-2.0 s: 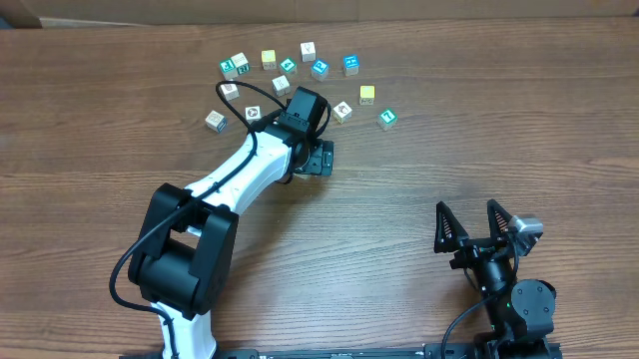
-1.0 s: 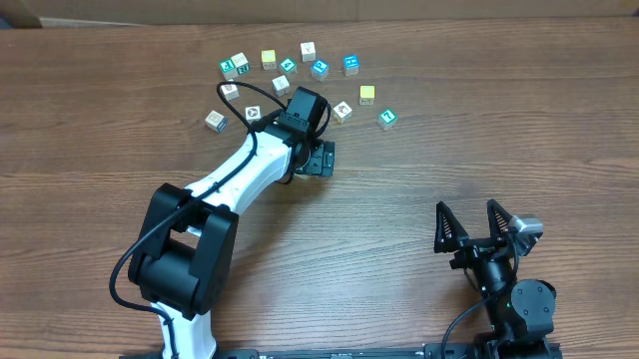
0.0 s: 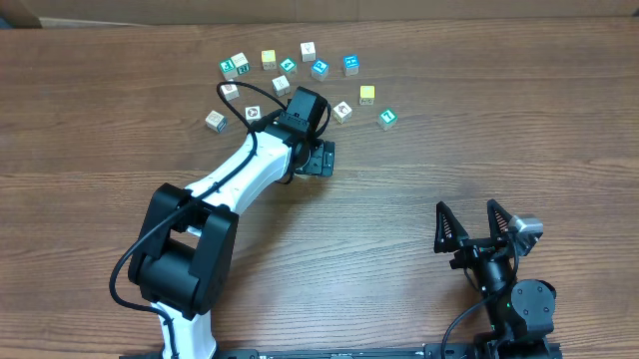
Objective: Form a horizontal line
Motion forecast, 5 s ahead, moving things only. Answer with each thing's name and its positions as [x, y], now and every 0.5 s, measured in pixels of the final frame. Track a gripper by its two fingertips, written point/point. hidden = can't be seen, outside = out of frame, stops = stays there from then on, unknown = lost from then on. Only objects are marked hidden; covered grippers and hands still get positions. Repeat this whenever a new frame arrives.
robot's left gripper: [282, 159]/[324, 162] [287, 158]/[321, 160] [297, 161]/[311, 162] [302, 154]/[310, 155] [293, 158]/[302, 157] [293, 160]/[302, 158] [292, 161]/[303, 159] [291, 161]/[304, 158] [289, 163]/[305, 159] [289, 164]/[304, 160] [287, 162]/[309, 158]

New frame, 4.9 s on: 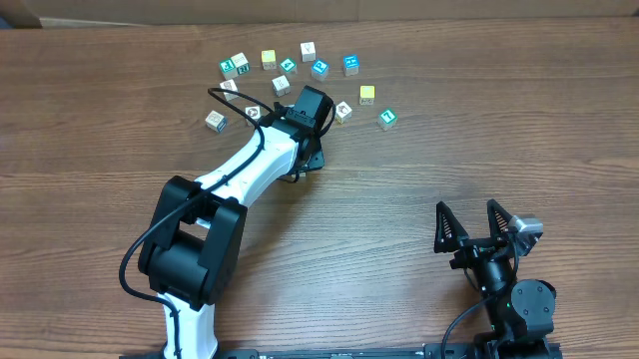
robot's left gripper: [287, 163]/[308, 159] [292, 164]/[311, 162] [295, 164]/[307, 163] [291, 165]/[304, 163] [290, 166]/[305, 163] [292, 164]/[304, 162] [287, 165]/[309, 160] [269, 108]/[297, 102] [237, 81]/[267, 75] [242, 108]/[267, 105] [248, 113]/[263, 111]

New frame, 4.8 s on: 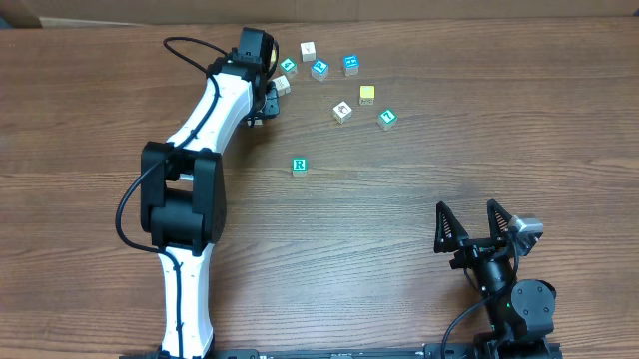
robot's left gripper: [246, 111]/[264, 109] [247, 114]/[264, 111] [247, 114]/[262, 111] [245, 113]/[260, 111] [245, 115]/[262, 113] [245, 112]/[261, 109] [245, 114]/[260, 112] [246, 114]/[259, 112] [248, 113]/[261, 111] [249, 113]/[259, 112] [262, 82]/[273, 81]

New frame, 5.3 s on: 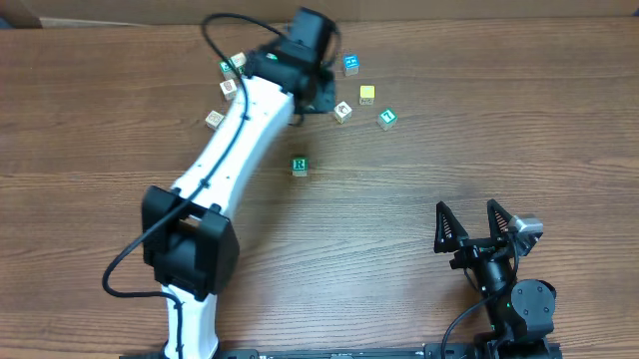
robot's left gripper: [313, 101]/[323, 100] [338, 146]/[348, 146] [328, 161]/[338, 161] [322, 158]/[333, 158] [319, 159]/[335, 159] [318, 145]/[337, 144] [344, 141]/[344, 141] [347, 149]/[347, 149] [351, 150]/[351, 150] [344, 154]/[345, 154] [341, 154]/[341, 154]

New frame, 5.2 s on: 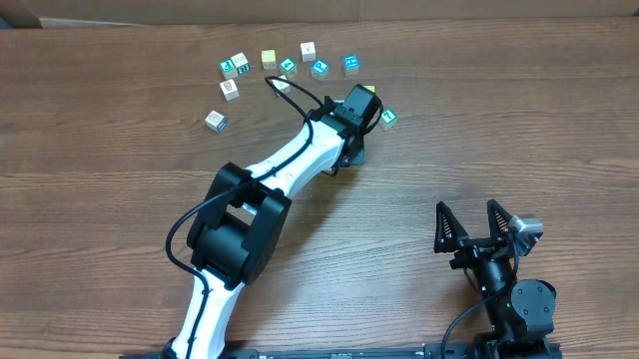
robot's left gripper: [339, 154]/[339, 154] [333, 153]/[333, 153] [330, 157]/[330, 157] [327, 160]/[327, 160] [326, 161]/[326, 161] [325, 160]/[326, 160] [330, 143]/[330, 143] [309, 126]/[309, 126] [311, 124]/[311, 124] [314, 135]/[314, 135] [318, 144]/[318, 144]

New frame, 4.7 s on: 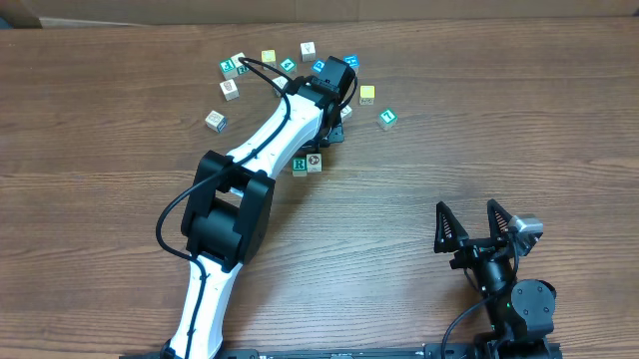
robot's left gripper: [317, 139]/[317, 139] [317, 145]/[317, 145] [316, 148]/[316, 148] [315, 150]/[315, 150] [316, 145]/[316, 145] [337, 145]/[337, 145] [331, 160]/[331, 160] [327, 163]/[327, 163] [326, 165]/[326, 165] [325, 166]/[325, 166] [330, 160]/[330, 160]

